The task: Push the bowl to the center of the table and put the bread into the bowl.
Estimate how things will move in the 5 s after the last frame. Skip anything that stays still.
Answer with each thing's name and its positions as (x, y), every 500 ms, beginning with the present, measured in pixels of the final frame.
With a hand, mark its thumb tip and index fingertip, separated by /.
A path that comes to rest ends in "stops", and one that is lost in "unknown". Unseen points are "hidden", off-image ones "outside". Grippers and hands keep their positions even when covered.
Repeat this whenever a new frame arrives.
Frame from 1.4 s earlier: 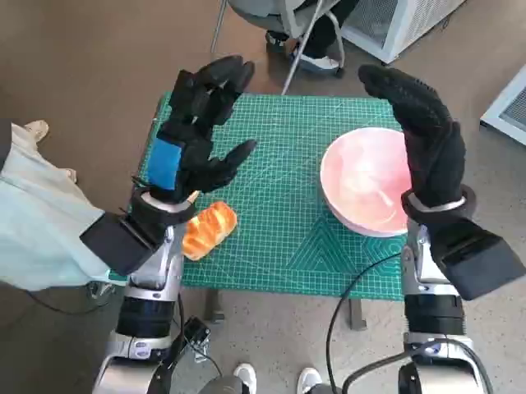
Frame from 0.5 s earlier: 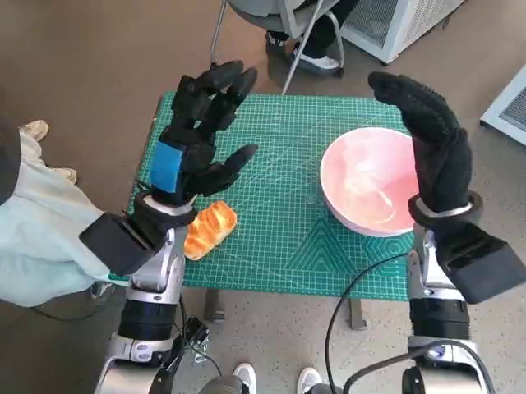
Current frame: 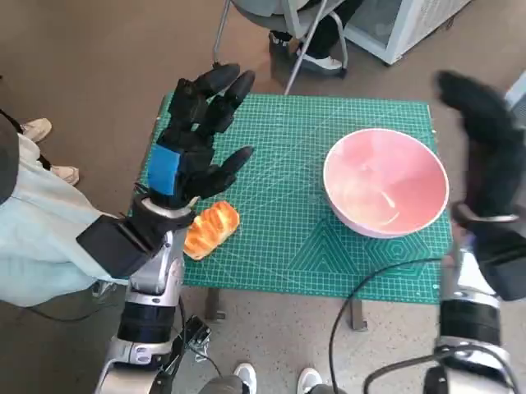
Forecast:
pink bowl: (382, 182) (382, 182) (382, 182) (382, 182) (348, 181) (322, 181) (304, 183) stops
left robot hand: (251, 149)/(252, 72) (247, 149)/(247, 74) (243, 149)/(242, 75) (237, 152)/(234, 80) (224, 157)/(219, 84) (216, 161)/(209, 88) (209, 166)/(198, 94) (197, 184)/(180, 114) (199, 206)/(192, 125) (200, 222)/(204, 155) (202, 238)/(217, 186)
right robot hand: (520, 131)/(440, 76) (516, 147)/(455, 110) (512, 163)/(470, 144) (491, 163)/(456, 154) (461, 148)/(427, 140) (440, 133)/(403, 126) (414, 126)/(378, 121) (437, 96)/(400, 89) (455, 76)/(390, 37) (448, 99)/(371, 48) (442, 122)/(352, 59)

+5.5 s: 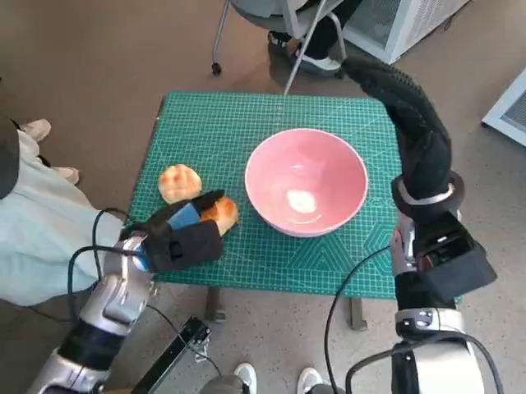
long ridged bread loaf: (207, 226) (205, 222) (204, 208) (241, 170) (278, 132) (303, 158) (313, 183) (301, 187) (296, 192) (302, 191) (295, 194)
left robot hand: (207, 242)/(224, 193) (205, 238)/(224, 192) (209, 227)/(228, 181) (247, 195)/(267, 141) (286, 162)/(307, 101) (295, 178)/(326, 119) (293, 191)/(330, 130) (259, 177)/(292, 104) (186, 165)/(207, 91) (142, 175)/(151, 111) (148, 189)/(156, 130)
right robot hand: (440, 131)/(344, 62) (440, 134)/(344, 66) (441, 137)/(346, 68) (442, 136)/(350, 69) (444, 134)/(354, 70) (448, 138)/(358, 73) (452, 141)/(362, 75) stops

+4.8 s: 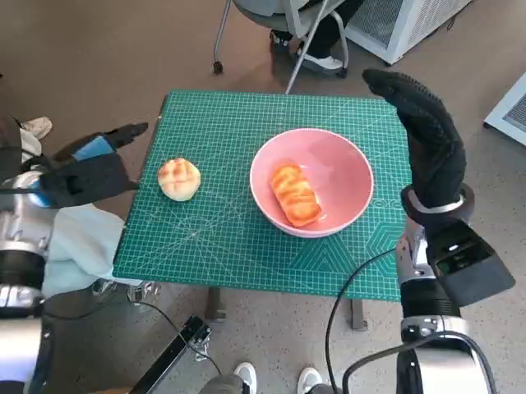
round bread bun: (179, 180) (177, 180) (175, 182) (175, 184) (174, 187) (192, 156) (227, 123) (295, 131) (308, 186) (332, 182) (327, 177)
left robot hand: (139, 186)/(147, 126) (160, 192)/(168, 136) (175, 196)/(182, 145) (177, 198)/(185, 154) (180, 201)/(188, 162) (199, 173)/(209, 135) (232, 144)/(247, 105) (294, 150)/(320, 103) (299, 182)/(334, 114) (307, 169)/(321, 78) (292, 152)/(293, 56)
right robot hand: (454, 140)/(364, 74) (459, 139)/(368, 73) (463, 139)/(372, 73) (467, 141)/(375, 74) (471, 143)/(378, 75) (470, 143)/(378, 76) (468, 144)/(377, 77) (469, 144)/(378, 77) (473, 142)/(380, 75) (473, 140)/(379, 72) (468, 134)/(375, 65)

